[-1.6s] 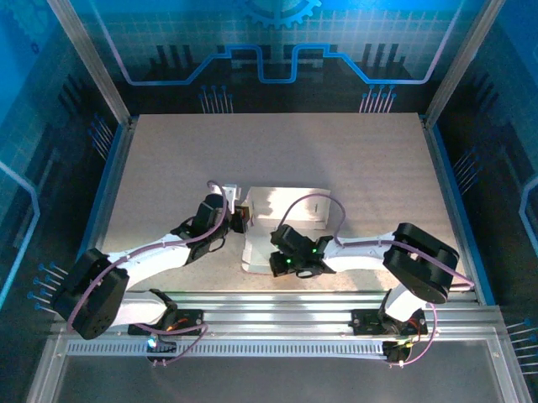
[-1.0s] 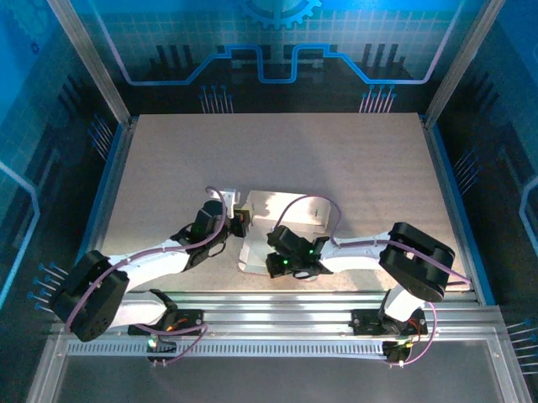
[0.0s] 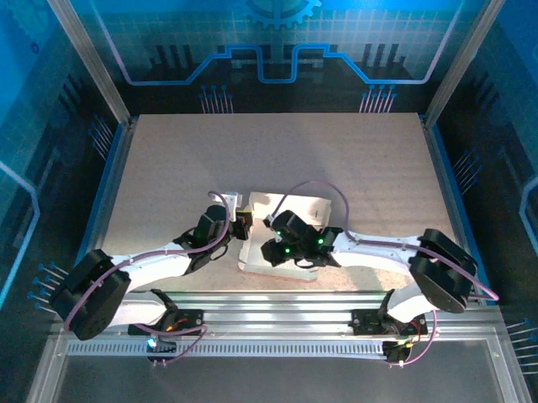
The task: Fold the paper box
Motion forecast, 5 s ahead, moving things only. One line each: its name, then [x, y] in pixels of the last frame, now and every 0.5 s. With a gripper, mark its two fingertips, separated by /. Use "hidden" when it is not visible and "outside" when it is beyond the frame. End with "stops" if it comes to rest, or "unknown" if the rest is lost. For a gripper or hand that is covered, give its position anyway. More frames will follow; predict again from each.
robot's right gripper: [265, 251]/[267, 250] [265, 199]/[279, 191] [253, 196]/[269, 185] [247, 194]/[264, 183] [249, 195]/[262, 187] [253, 197]/[262, 190] [254, 203]/[263, 196] [255, 202]/[259, 200] [260, 198]/[261, 197] [257, 201]/[262, 197] [256, 202]/[263, 195]

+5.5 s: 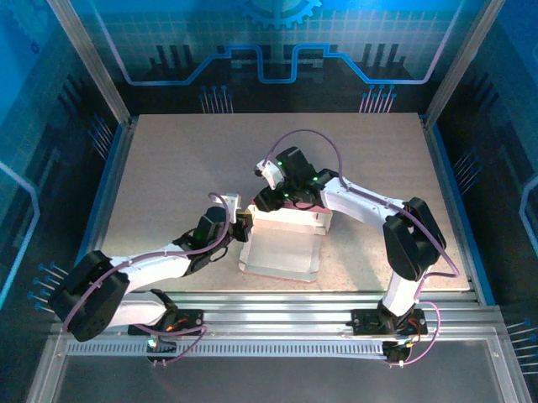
robot's left gripper: [250, 217]/[251, 217] [242, 237]/[246, 238] [229, 236]/[237, 236] [235, 224]/[245, 226] [242, 219]/[252, 222] [226, 220]/[237, 221] [230, 221]/[242, 222] [241, 219]/[253, 223] [245, 214]/[256, 217] [248, 216]/[258, 220] [249, 215]/[258, 218]

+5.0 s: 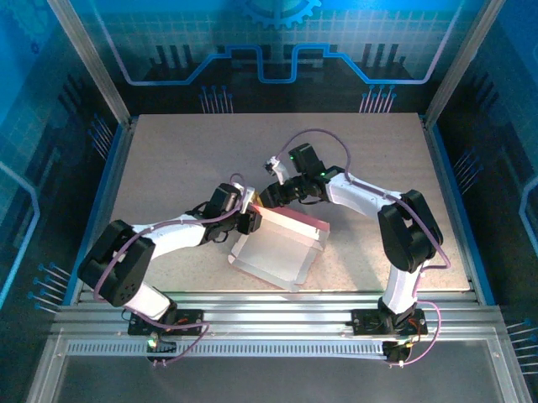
pink and white paper box: [279, 245] [278, 245] [277, 245] [277, 243] [277, 242] [276, 240] [276, 239] [280, 236] [281, 234] stops
robot's left gripper: [250, 215]/[259, 218] [251, 215]/[258, 218] [253, 215]/[257, 217] [252, 212]/[258, 215] [253, 209]/[259, 212] [249, 205]/[260, 210] [248, 201]/[261, 208] [253, 195]/[266, 201] [260, 193]/[270, 199] [264, 194]/[270, 197] [264, 194]/[268, 196]
robot's right gripper: [259, 202]/[264, 199] [259, 201]/[264, 199] [259, 201]/[264, 199] [260, 199]/[265, 197] [261, 198]/[265, 197] [260, 197]/[264, 196] [260, 196]/[264, 195] [265, 191]/[271, 192] [268, 188]/[272, 190] stops

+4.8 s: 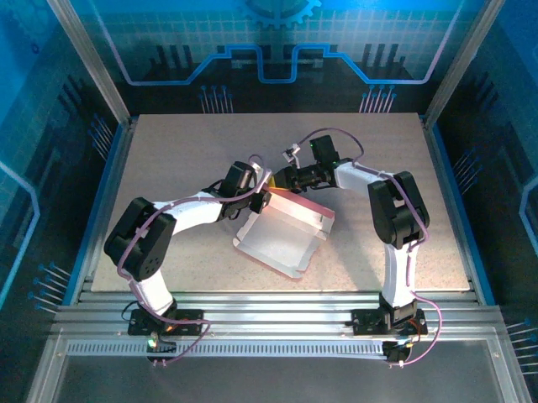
robot's left gripper: [264, 194]/[268, 196] [263, 194]/[266, 195] [262, 192]/[263, 193] [254, 196]/[257, 197] [239, 202]/[258, 209] [228, 217]/[255, 219] [229, 220]/[254, 217] [231, 237]/[254, 229] [231, 240]/[253, 231] [243, 244]/[264, 240] [263, 242]/[287, 240]
robot's right gripper: [269, 186]/[272, 188] [269, 186]/[272, 189] [269, 186]/[272, 188] [269, 182]/[275, 186] [285, 161]/[297, 161] [302, 202]/[317, 198] [302, 238]/[319, 236] [283, 258]/[299, 255] [286, 261]/[303, 259] [302, 241]/[318, 240] [312, 218]/[323, 220]

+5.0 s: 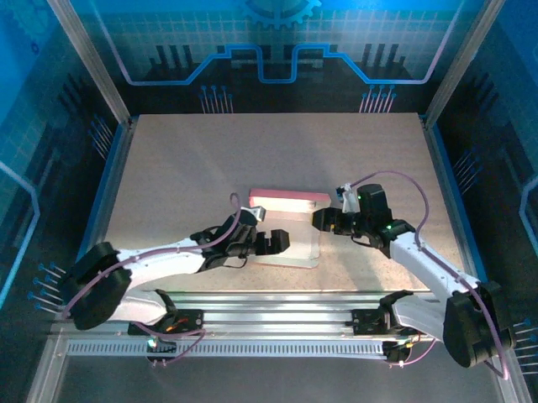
robot's left gripper: [263, 242]/[287, 240] [267, 247]/[292, 247] [266, 248]/[291, 247] [267, 247]/[292, 247] [269, 247]/[294, 247] stops
robot's right gripper: [311, 218]/[323, 220] [310, 219]/[320, 222] [313, 214]/[324, 218] [314, 214]/[324, 218] [312, 208]/[321, 212] [308, 205]/[315, 208] [298, 208]/[306, 211] [303, 207]/[312, 210] [316, 209]/[327, 210] [307, 183]/[320, 184] [304, 190]/[315, 192]

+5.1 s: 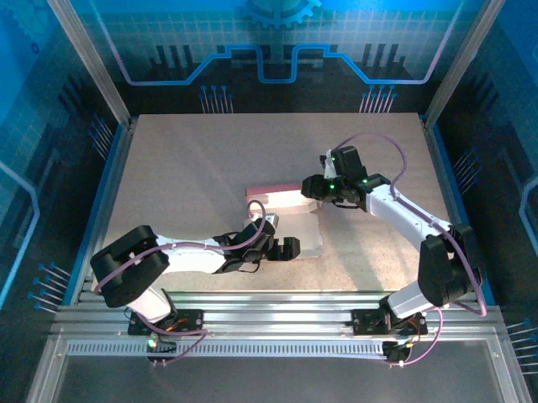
robot's left gripper: [272, 247]/[296, 247] [272, 247]/[296, 247] [272, 247]/[297, 247] [272, 247]/[297, 247] [272, 247]/[297, 247] [272, 246]/[297, 246] [273, 246]/[298, 246] [274, 246]/[298, 246] [274, 246]/[298, 246] [274, 248]/[298, 247] [274, 230]/[296, 228]
robot's right gripper: [303, 189]/[313, 191] [303, 188]/[311, 190] [319, 186]/[328, 187] [320, 189]/[329, 189] [320, 192]/[321, 192] [318, 194]/[319, 194] [315, 195]/[315, 195] [314, 201]/[314, 201] [312, 201]/[312, 201] [309, 201]/[310, 201] [297, 198]/[297, 198]

